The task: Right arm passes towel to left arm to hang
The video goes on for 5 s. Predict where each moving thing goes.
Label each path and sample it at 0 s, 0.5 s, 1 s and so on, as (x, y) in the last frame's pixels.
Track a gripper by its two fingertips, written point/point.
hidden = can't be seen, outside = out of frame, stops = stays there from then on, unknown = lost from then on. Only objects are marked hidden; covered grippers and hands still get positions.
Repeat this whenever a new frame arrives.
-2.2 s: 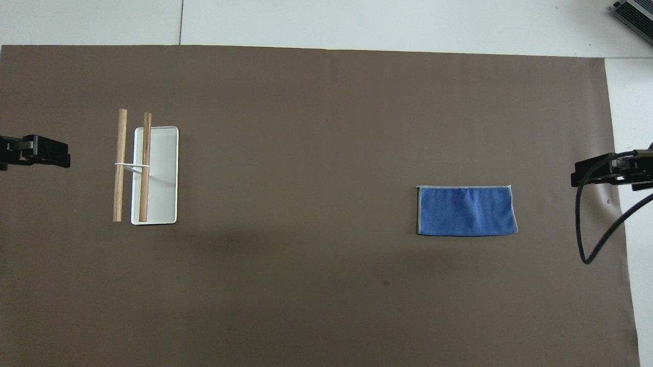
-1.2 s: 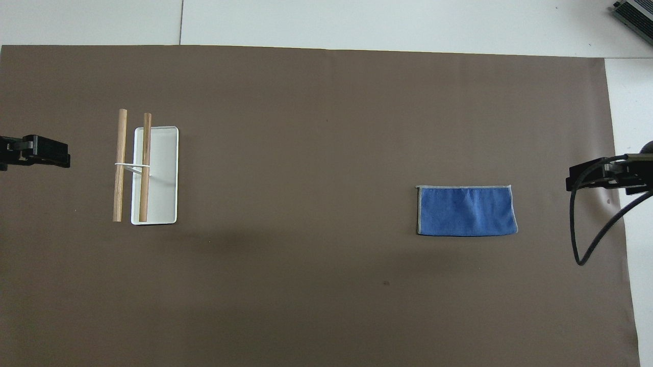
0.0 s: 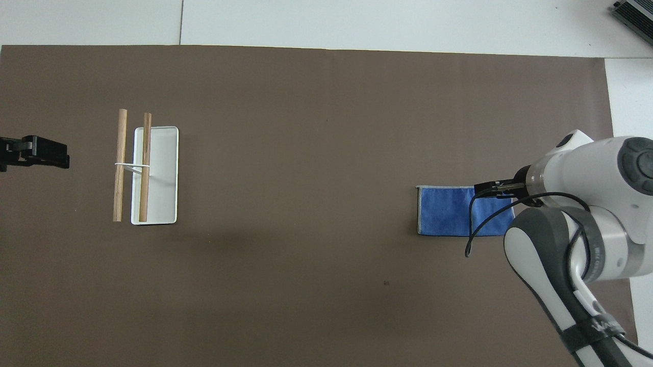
blue towel: (466, 211) (466, 211) (466, 211) (466, 207) (456, 188) (441, 159) (410, 141) (341, 130) (308, 125) (286, 126) (275, 132)
robot's left gripper: (61, 161)/(2, 165) (63, 161)/(4, 164) (66, 161)/(7, 164) (67, 161)/(9, 164) (67, 161)/(9, 164) (65, 161)/(7, 165) (66, 161)/(8, 164) (72, 158)/(14, 166) (137, 138)/(94, 166) (211, 121)/(186, 164) (230, 115)/(215, 161)
robot's right gripper: (520, 189)/(480, 191) (495, 197)/(460, 200) (490, 205)/(456, 208) (475, 204)/(468, 204) (467, 184)/(466, 184) (453, 153)/(452, 153) (421, 137)/(420, 136) (351, 123)/(350, 122) (327, 117)/(327, 115) (294, 123)/(294, 121) (289, 126)/(289, 124)

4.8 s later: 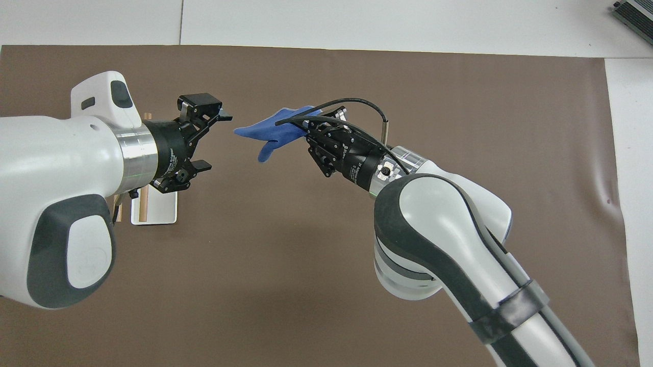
blue towel: (278, 129) (272, 135) (265, 140) (261, 142) (261, 145) (259, 144) (212, 138) (198, 158) (150, 151) (139, 150) (136, 151)
robot's left gripper: (224, 116)/(205, 161) (235, 112)/(223, 158) (240, 113)/(229, 158) (241, 114)/(230, 157) (241, 131)/(238, 139) (235, 131)/(235, 132) (200, 118)/(200, 119) (168, 126)/(168, 127) (112, 128)/(112, 129) (94, 128)/(94, 129) (89, 126)/(89, 127)
robot's right gripper: (293, 123)/(293, 121) (288, 127)/(288, 125) (280, 134)/(280, 132) (278, 135)/(278, 133) (276, 137)/(276, 136) (275, 139)/(275, 137) (301, 147)/(298, 123) (358, 143)/(337, 122) (398, 124)/(366, 120) (440, 124)/(405, 140) (489, 119)/(450, 141)

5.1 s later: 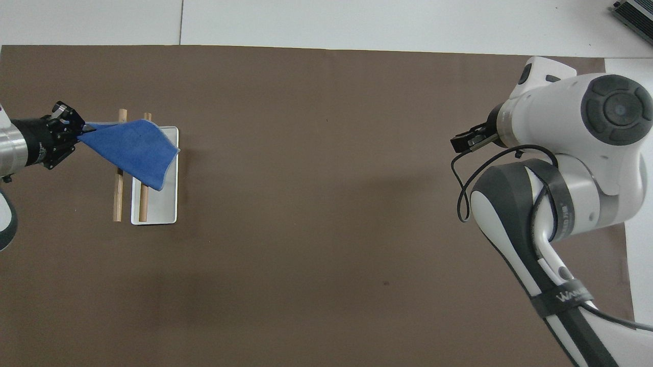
robot's left gripper: (88, 128)/(87, 129) (72, 139)/(71, 140) (79, 155)/(79, 156) (85, 171)/(84, 172) (87, 175)/(87, 176) (90, 168)/(83, 179) (88, 157)/(73, 184) (58, 141)/(43, 171) (26, 113)/(8, 147) (36, 117)/(6, 146) (41, 146)/outside
robot's right gripper: (501, 117)/(460, 138) (550, 124)/(498, 130) (611, 145)/(556, 136) (636, 160)/(580, 148) (637, 166)/(579, 158) (629, 168)/(573, 159) stops

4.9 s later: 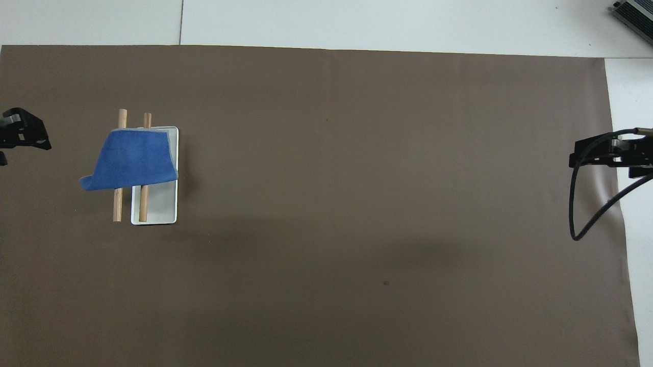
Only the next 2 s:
robot's left gripper: (42, 142)/(0, 157) (49, 160)/outside (54, 158)/outside (61, 163)/outside (66, 168)/(6, 168)

